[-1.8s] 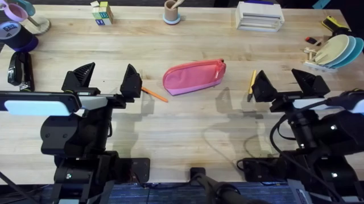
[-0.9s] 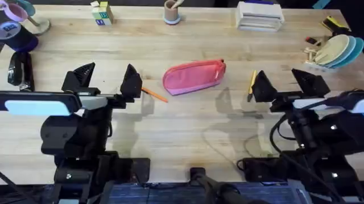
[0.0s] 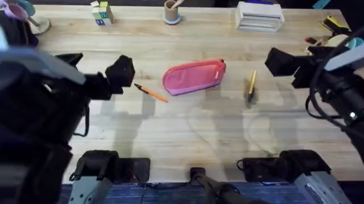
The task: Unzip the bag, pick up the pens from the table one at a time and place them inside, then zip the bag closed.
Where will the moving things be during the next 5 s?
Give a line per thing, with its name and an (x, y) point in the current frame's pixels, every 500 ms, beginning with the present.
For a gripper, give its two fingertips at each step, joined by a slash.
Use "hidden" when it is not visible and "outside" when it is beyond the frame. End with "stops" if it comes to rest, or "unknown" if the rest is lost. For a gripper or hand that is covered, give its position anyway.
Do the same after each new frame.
robot's left gripper: (82, 54)/(120, 55) (91, 44)/(127, 46) (107, 40)/(139, 47) (129, 42)/(154, 64) (132, 38)/(155, 65) (136, 44)/(157, 68) (151, 54)/(166, 75) (165, 62)/(174, 81) (174, 68)/(181, 86) (176, 75)/(177, 78) (177, 76)/(177, 76)
robot's right gripper: (275, 47)/(310, 46) (274, 45)/(308, 44) (274, 44)/(308, 44) (276, 39)/(312, 38) (276, 39)/(312, 38) (275, 43)/(309, 42) (275, 43)/(309, 42) (275, 43)/(309, 42) (274, 43)/(309, 42) (274, 44)/(308, 43) (254, 55)/(283, 50)

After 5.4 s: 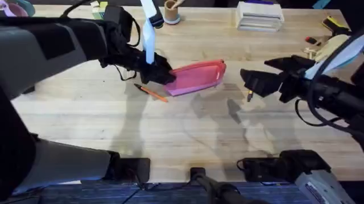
robot's right gripper: (243, 67)/(266, 60) (242, 72)/(264, 65) (240, 72)/(261, 68) (232, 68)/(250, 68) (221, 63)/(237, 68) (213, 66)/(230, 70) (210, 65)/(226, 68) (216, 66)/(221, 67) (219, 66)/(219, 66) (221, 64)/(221, 64) (219, 61)/(219, 61)

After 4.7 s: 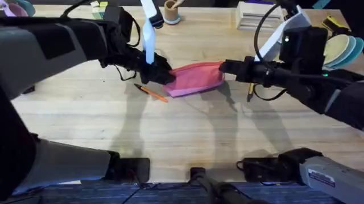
pink zippered pencil bag: (194, 79) (192, 77) (187, 79) (182, 80) (178, 80) (177, 80) (178, 80) (188, 80) stops
robot's left gripper: (176, 76)/(176, 76) (174, 76)/(175, 76) (172, 76)/(172, 76) (170, 76)/(170, 76) (168, 76)/(168, 76) (168, 76)/(168, 76) (168, 76)/(168, 76) (174, 76)/(174, 76) stops
robot's right gripper: (221, 66)/(221, 66) (215, 63)/(215, 63) (205, 68)/(205, 68) (198, 70)/(198, 70) (192, 72)/(192, 72) (192, 72)/(192, 72) (192, 74)/(192, 74) (192, 43)/(214, 39) (205, 45)/(227, 43) (206, 55)/(229, 53) (205, 59)/(226, 58)

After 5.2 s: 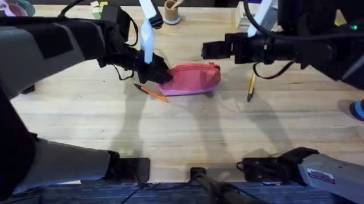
robot's right gripper: (203, 52)/(225, 52) (203, 53)/(225, 54) (203, 58)/(224, 59) (202, 60)/(223, 62) (207, 60)/(218, 61) (212, 61)/(213, 61) (212, 59)/(212, 59) (203, 57)/(203, 57) (201, 51)/(201, 51) (200, 47)/(204, 47) (198, 50)/(219, 51)

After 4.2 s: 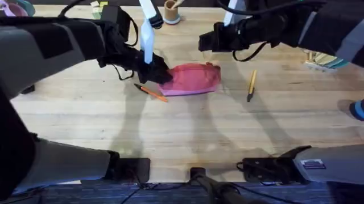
robot's right gripper: (200, 47)/(200, 47) (193, 46)/(214, 46) (198, 51)/(220, 52) (198, 53)/(220, 53) (198, 53)/(220, 53) (198, 55)/(220, 56) (198, 61)/(219, 61) (198, 62)/(217, 63) (203, 63)/(211, 63) (206, 63)/(208, 63) (207, 51)/(207, 51)

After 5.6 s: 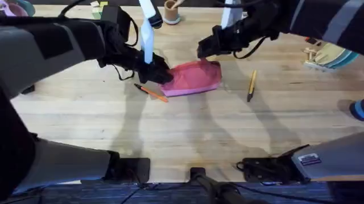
robot's left gripper: (174, 76)/(174, 76) (174, 76)/(174, 76) (174, 76)/(174, 76) (173, 76)/(173, 76) (173, 76)/(173, 76) (173, 76)/(173, 76) (173, 70)/(178, 82) (173, 68)/(180, 87) (161, 58)/(172, 81) (156, 54)/(169, 79) (156, 54)/(168, 79)
robot's right gripper: (199, 54)/(199, 54) (182, 60)/(182, 60) (171, 67)/(171, 67) (164, 65)/(164, 65) (163, 62)/(172, 60) (185, 46)/(204, 40) (189, 50)/(208, 42) (193, 56)/(211, 45) (193, 51)/(205, 36) (195, 46)/(195, 46) (196, 49)/(196, 48)

